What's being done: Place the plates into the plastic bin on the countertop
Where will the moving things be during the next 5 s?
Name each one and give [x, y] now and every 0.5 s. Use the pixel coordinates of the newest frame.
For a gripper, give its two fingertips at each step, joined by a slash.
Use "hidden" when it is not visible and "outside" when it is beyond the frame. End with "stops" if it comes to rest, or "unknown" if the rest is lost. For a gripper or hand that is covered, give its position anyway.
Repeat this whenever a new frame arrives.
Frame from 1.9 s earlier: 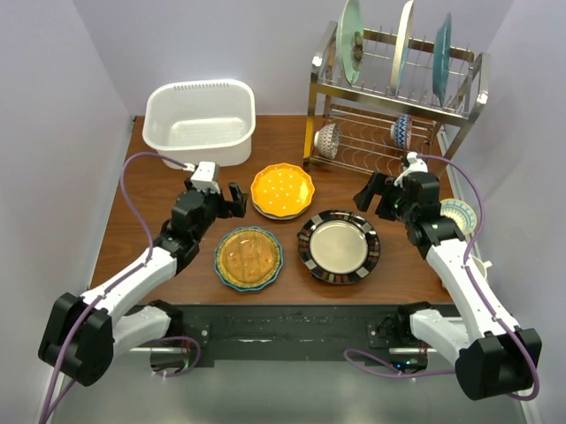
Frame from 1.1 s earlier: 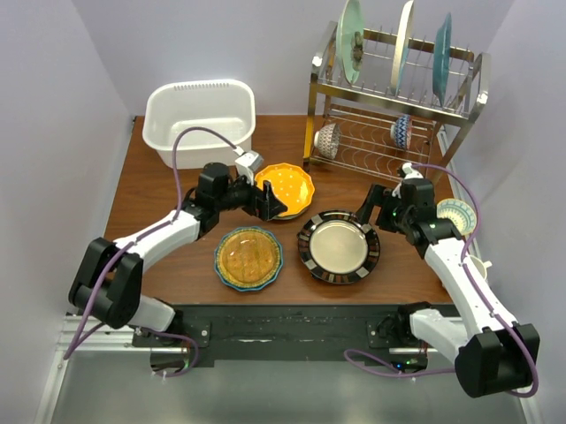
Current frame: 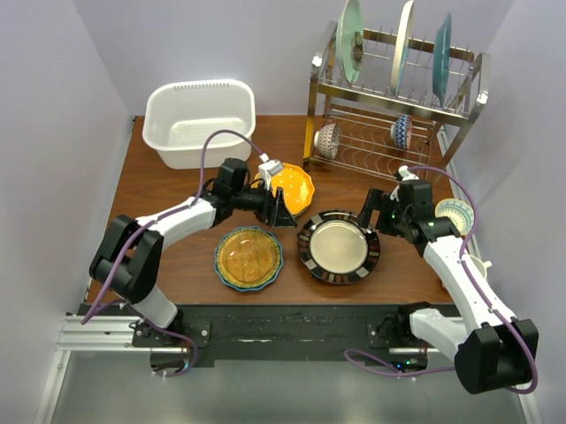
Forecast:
black-rimmed cream plate: [339, 246] [339, 246] [340, 246] [342, 255] [341, 262] [337, 254] [332, 238] [327, 233] stops
robot's left gripper: [288, 218]/[297, 225] [295, 232]/[303, 237] [301, 239]/[305, 241] [305, 240]/[306, 240] [313, 238]/[313, 238] [316, 224]/[316, 224] [309, 211]/[309, 211] [301, 205]/[301, 205] [300, 207]/[300, 207] [297, 209]/[302, 209] [294, 212]/[302, 212]
robot's right gripper: [357, 219]/[385, 226] [356, 221]/[384, 227] [356, 221]/[384, 227] [356, 221]/[384, 227] [357, 222]/[385, 228] [358, 220]/[386, 226] [354, 216]/[379, 221] [356, 242]/[356, 242] [354, 255]/[354, 255] stops

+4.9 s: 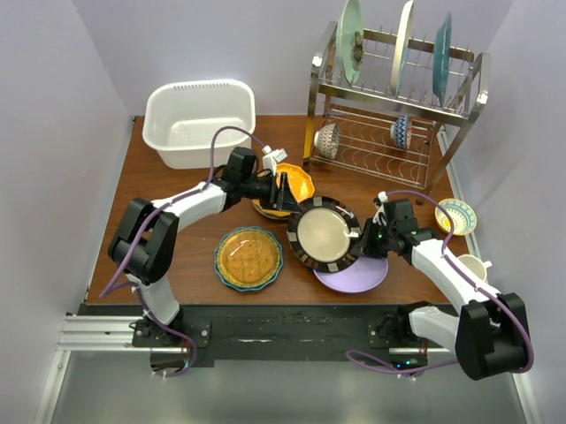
black-rimmed cream plate: [325, 234] [325, 233] [326, 231] [326, 229] [324, 220] [317, 207] [312, 195] [298, 182] [286, 167] [266, 146] [254, 127]
robot's left gripper: [294, 211]/[302, 212] [296, 227]/[302, 227] [300, 226]/[300, 226] [302, 224]/[302, 224] [299, 216]/[299, 216] [292, 205]/[292, 205] [287, 194]/[287, 194] [272, 183]/[272, 183] [262, 169]/[262, 169] [241, 151]/[241, 151] [231, 133]/[231, 133]
robot's right gripper: [352, 252]/[352, 252] [352, 252]/[352, 252] [353, 252]/[353, 252] [357, 247]/[358, 247] [359, 239]/[363, 239] [359, 242]/[361, 243] [356, 245]/[359, 245] [352, 244]/[363, 246] [350, 243]/[364, 246] stops

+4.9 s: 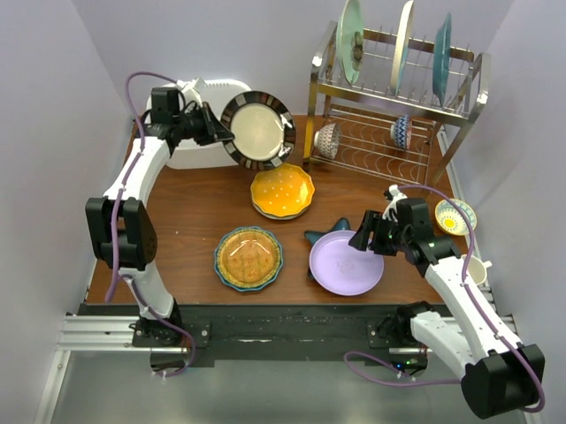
black-rimmed cream plate: [257, 130] [242, 118] [227, 106] [214, 102] [205, 102] [201, 109] [199, 116] [198, 121] [204, 127] [207, 132] [211, 132]
robot's left gripper: [233, 135]/[233, 135] [215, 123]/[215, 123] [206, 117]/[206, 117] [193, 114]/[193, 114] [186, 114]/[186, 114] [184, 123]/[184, 123] [181, 125]/[181, 125] [183, 131]/[183, 131] [189, 135]/[190, 134] [188, 135]/[193, 132] [188, 135]/[197, 128]

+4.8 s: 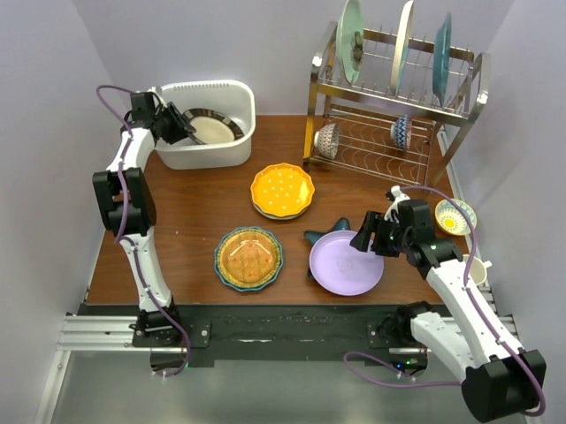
robot's left gripper: [189, 135]/[195, 130] [188, 135]/[198, 124] [183, 138]/[197, 124] [175, 121]/[191, 105] [186, 109]/[206, 96] [216, 145]/[236, 135] [232, 165]/[251, 158] [242, 185]/[257, 180] [248, 194]/[261, 190] [247, 196]/[260, 192] [247, 199]/[260, 195]
robot's right gripper: [351, 242]/[370, 245] [351, 242]/[371, 245] [350, 241]/[372, 244] [350, 241]/[372, 244] [350, 241]/[373, 244] [349, 239]/[372, 243] [348, 240]/[371, 243] [348, 240]/[371, 244] [347, 240]/[370, 244] [340, 242]/[358, 247] [330, 235]/[347, 240]

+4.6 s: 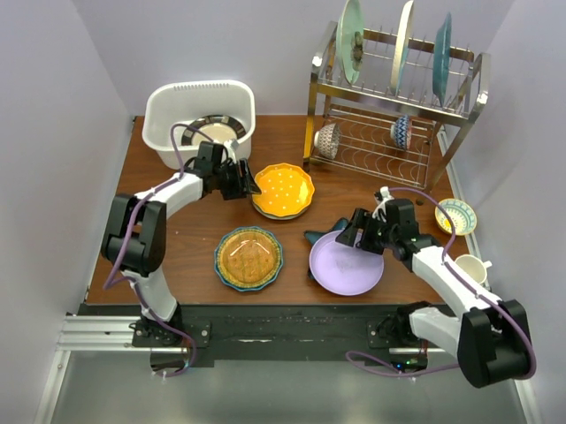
orange polka-dot plate: [282, 190] [282, 190] [282, 190] [283, 194] [282, 193] [279, 193] [273, 196] [270, 198] stops
robot's left gripper: [247, 196]/[260, 192] [248, 200]/[259, 196] [254, 199]/[256, 198] [254, 198]/[254, 198] [253, 193]/[253, 193] [252, 190]/[252, 190] [247, 193]/[247, 193] [239, 198]/[239, 198] [239, 199]/[239, 199] [237, 200]/[241, 199] [238, 205]/[246, 203]
robot's right gripper: [336, 239]/[355, 244] [329, 234]/[347, 239] [328, 230]/[346, 235] [328, 230]/[346, 235] [328, 229]/[345, 234] [326, 226]/[343, 231] [310, 215]/[327, 218] [298, 208]/[314, 211] [291, 199]/[302, 202] [291, 202]/[294, 202] [290, 200]/[291, 201]

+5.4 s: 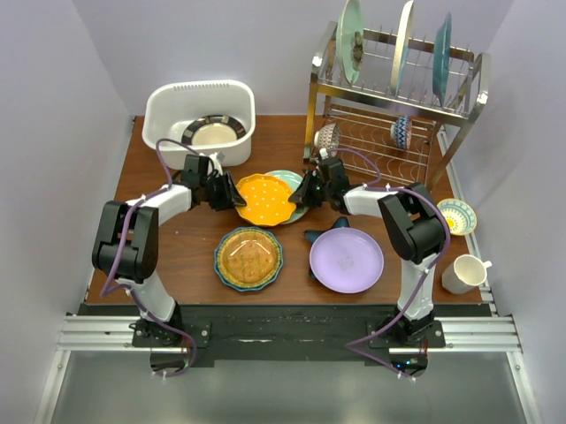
orange polka-dot plate: [265, 200] [263, 199] [258, 199] [254, 200] [253, 194] [253, 177] [253, 162] [249, 146] [237, 129] [230, 121] [218, 110]
robot's left gripper: [239, 206]/[246, 204] [238, 203]/[243, 201] [231, 197]/[235, 195] [228, 198]/[232, 196] [227, 193]/[231, 190] [227, 174]/[230, 172] [225, 160]/[229, 158] [222, 144]/[225, 142] [210, 129]/[213, 126] [204, 124]/[207, 121] [194, 115]/[197, 112]
robot's right gripper: [289, 200]/[291, 201] [280, 198]/[290, 202] [278, 201]/[293, 205] [277, 191]/[294, 195] [279, 188]/[296, 191] [285, 195]/[301, 198] [291, 209]/[308, 212] [294, 216]/[311, 218] [297, 224]/[314, 226] stops

